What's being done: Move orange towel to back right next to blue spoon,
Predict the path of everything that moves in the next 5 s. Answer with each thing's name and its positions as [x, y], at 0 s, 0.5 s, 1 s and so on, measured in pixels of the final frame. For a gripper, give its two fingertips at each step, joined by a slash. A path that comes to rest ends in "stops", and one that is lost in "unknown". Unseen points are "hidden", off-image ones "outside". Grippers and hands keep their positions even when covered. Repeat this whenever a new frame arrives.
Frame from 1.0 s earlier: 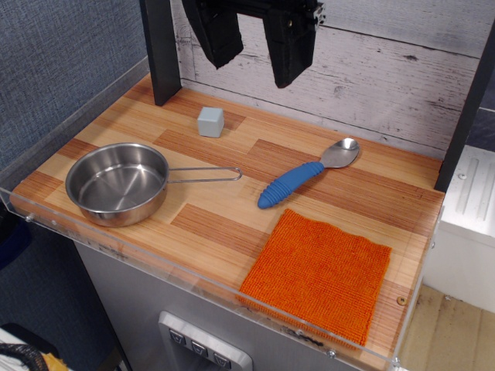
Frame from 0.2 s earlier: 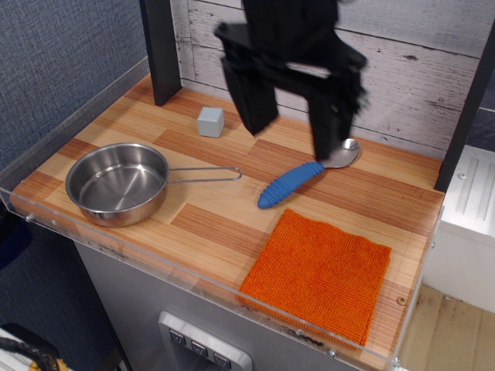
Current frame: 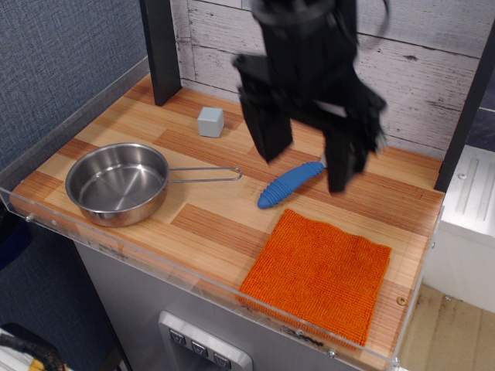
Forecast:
orange towel: [319, 275] [319, 275] [319, 275] [319, 275] [319, 275] [320, 274] [324, 266] [339, 235] [361, 187] [372, 172] [374, 173]
blue-handled spoon: [309, 172] [309, 172] [309, 172] [309, 172] [309, 172] [309, 172] [309, 172] [308, 170] [304, 161] stops
black robot gripper: [270, 162]/[336, 192] [261, 214]/[322, 250] [247, 243]/[300, 278] [273, 261]/[321, 305] [291, 273]/[340, 314] [283, 275]/[331, 314] [288, 267]/[336, 305] [304, 237]/[351, 269] [331, 189]/[375, 216] [342, 173]/[385, 198] [343, 175]/[387, 199]

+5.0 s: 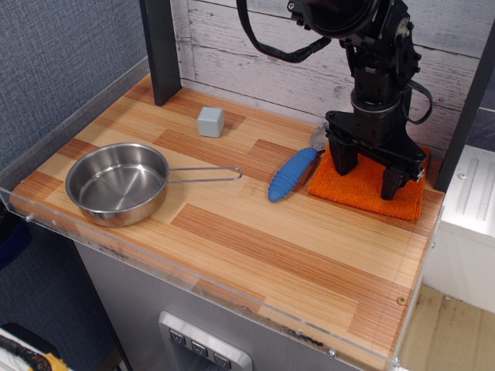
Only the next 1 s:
black robot gripper: [343, 175]/[387, 199] [352, 138]/[403, 159] [367, 72]/[426, 89]

